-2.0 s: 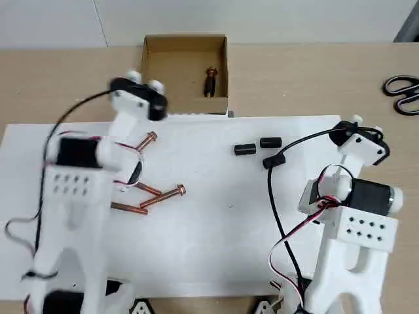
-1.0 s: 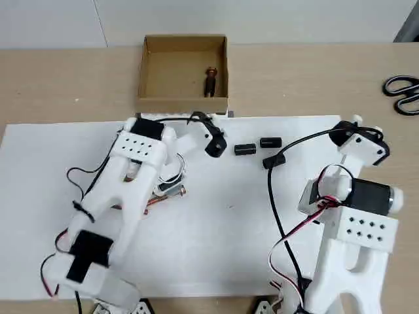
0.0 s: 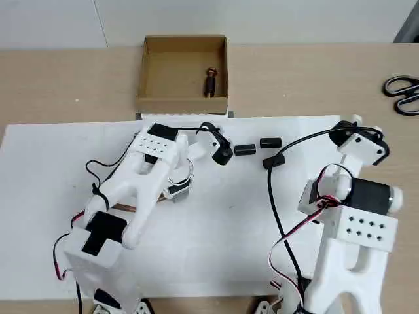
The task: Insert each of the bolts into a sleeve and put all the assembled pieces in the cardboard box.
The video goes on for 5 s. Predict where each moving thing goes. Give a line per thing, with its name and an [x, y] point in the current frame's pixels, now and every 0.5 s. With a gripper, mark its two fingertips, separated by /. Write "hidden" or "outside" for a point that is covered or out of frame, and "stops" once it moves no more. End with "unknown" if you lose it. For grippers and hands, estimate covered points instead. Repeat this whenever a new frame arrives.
copper bolt: [164, 196] [161, 188] [159, 180] [145, 169] [112, 155] [102, 160] [117, 169] [138, 173] [161, 182] [174, 189] [178, 190]
black sleeve: hidden hidden hidden hidden [302, 181] [291, 181] [257, 187] [221, 198] [206, 206] [200, 209] [196, 211]
left gripper: [167, 189]/[175, 200] [163, 180]/[172, 188] [160, 171]/[168, 177] [144, 160]/[153, 164] [109, 145]/[122, 146] [91, 151]/[106, 149] [98, 161]/[114, 154] [116, 165]/[133, 156] [140, 171]/[158, 165] [156, 175]/[173, 170] [160, 176]/[177, 172]
right gripper: [316, 196]/[327, 200] [310, 188]/[322, 192] [304, 180]/[317, 183] [299, 176]/[313, 177] [293, 177]/[311, 175] [280, 176]/[300, 173] [246, 186]/[264, 179] [213, 201]/[228, 191] [200, 211]/[215, 198] [194, 214]/[208, 200] [190, 215]/[203, 199]

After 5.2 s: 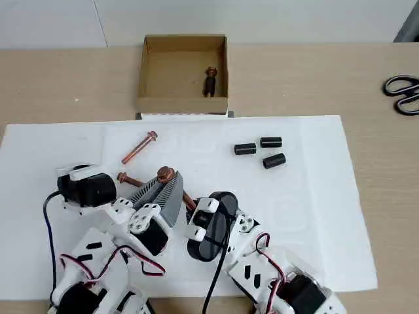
copper bolt: [179, 190] [187, 201] [195, 209] [197, 211] [198, 211] [203, 210] [211, 204] [245, 183] hidden [237, 84] [226, 62]
black sleeve: [196, 211] [197, 210] [197, 210] [197, 211] [198, 210] [201, 210] [209, 203] hidden hidden [236, 82] [226, 59]
left gripper: [161, 177]/[178, 172] [172, 190]/[190, 188] [180, 198]/[198, 199] [182, 199]/[197, 203] [179, 196]/[196, 202] [170, 187]/[194, 195] [145, 177]/[157, 180] [118, 183]/[124, 184] [119, 187]/[126, 188] stops
right gripper: [189, 215]/[202, 199] [190, 213]/[202, 197] [190, 213]/[202, 198] [189, 213]/[203, 198] [190, 213]/[203, 198] [191, 212]/[203, 196] [200, 207]/[213, 193] [235, 186]/[251, 178] [248, 167]/[265, 161] [235, 111]/[252, 106] [218, 63]/[234, 58]

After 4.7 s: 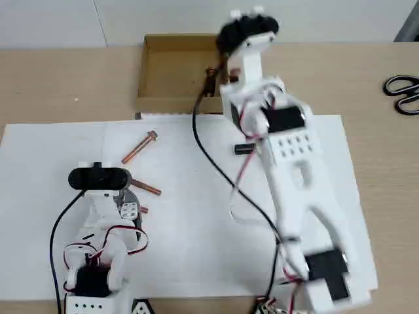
copper bolt: [237, 84] [219, 47] [206, 67] hidden [156, 76] [153, 76] stops
black sleeve: [236, 82] [219, 44] [205, 63] hidden [156, 75] [153, 75] stops
left gripper: [119, 187]/[126, 188] [119, 187]/[126, 188] [119, 187]/[126, 188] [119, 196]/[126, 197] stops
right gripper: [228, 85]/[244, 80] [211, 48]/[227, 43] [197, 66]/[212, 61] [197, 71]/[220, 64] [210, 65]/[228, 63] [212, 91]/[228, 87] [215, 118]/[227, 111] [230, 140]/[238, 126] [245, 158]/[250, 139] [254, 160]/[257, 140] [248, 157]/[250, 140]

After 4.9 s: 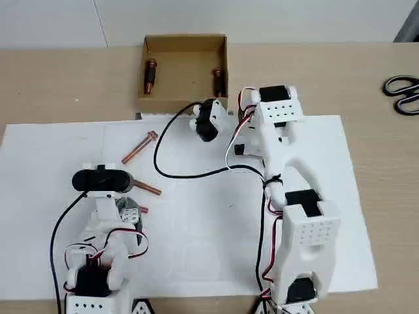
black sleeve: [271, 143] [271, 143] [271, 144] [271, 144] [272, 147] [272, 150] stops
left gripper: [119, 196]/[126, 197] [119, 196]/[126, 197] [119, 196]/[126, 197] [119, 196]/[126, 197] [114, 191]/[121, 191] [108, 185]/[116, 185] [102, 174]/[111, 174] [97, 147]/[111, 149] [124, 141]/[137, 147] [129, 135]/[144, 144] [130, 131]/[144, 140]
right gripper: [248, 157]/[251, 139] [247, 156]/[249, 141] [245, 156]/[247, 142] [244, 154]/[245, 142] [255, 157]/[260, 150] [266, 161]/[276, 158] [278, 170]/[291, 171] [290, 199]/[304, 200] [293, 194]/[307, 196] [290, 201]/[304, 203] [290, 201]/[304, 203]

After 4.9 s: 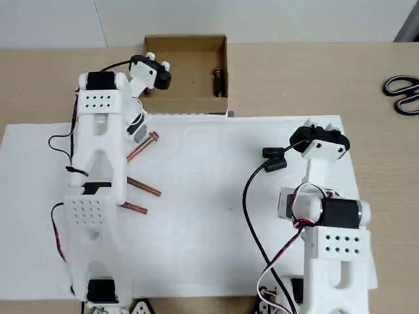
copper bolt: [141, 147] [141, 147] [141, 146] [139, 143] [137, 138] [135, 137] [137, 153] [139, 168] [142, 177] [158, 177] [171, 183]
black sleeve: hidden hidden hidden hidden hidden hidden hidden hidden [205, 207] [192, 210] [189, 211]
left gripper: [128, 130]/[142, 139] [136, 133]/[152, 143] [142, 136]/[155, 145] [142, 134]/[152, 141] [139, 127]/[148, 133] [135, 125]/[144, 129] [130, 140]/[142, 140] [125, 154]/[140, 151] [124, 163]/[141, 158] [140, 164]/[157, 158] [155, 169]/[171, 164]
right gripper: [290, 201]/[304, 203] [290, 201]/[303, 203] [289, 201]/[303, 203] [289, 201]/[303, 203] [289, 201]/[303, 203] [283, 201]/[297, 203] [252, 205]/[267, 201] [221, 208]/[237, 200] [195, 211]/[212, 201] [182, 213]/[198, 201] [179, 214]/[194, 202]

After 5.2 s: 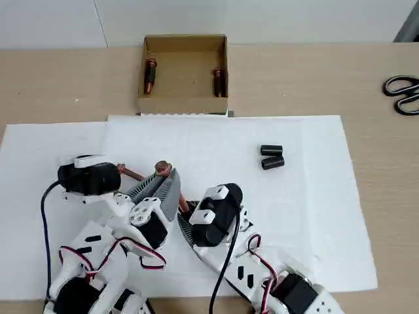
copper bolt: [174, 187] [174, 189] [176, 193] [181, 203] [185, 205] [184, 201] [184, 200] [188, 202] [193, 202] [198, 202] [200, 202]
black sleeve: [189, 211] [189, 211] [190, 210] [192, 210] [193, 209] [191, 208] [191, 207] [193, 205] [196, 203] [198, 201] [199, 200]
left gripper: [158, 173]/[175, 168] [160, 177]/[176, 173] [162, 183]/[179, 179] [167, 192]/[184, 190] [172, 193]/[189, 193] [169, 189]/[187, 188] [169, 188]/[187, 186] [171, 189]/[191, 188] [173, 188]/[196, 190] [174, 187]/[201, 191] [171, 183]/[193, 187]
right gripper: [179, 214]/[194, 202] [179, 214]/[194, 202] [180, 214]/[195, 201] [182, 214]/[196, 201] [183, 212]/[197, 198] [183, 211]/[197, 197] [184, 210]/[197, 196] [185, 208]/[199, 192] [187, 205]/[199, 189] [188, 203]/[200, 186] [187, 201]/[200, 184]

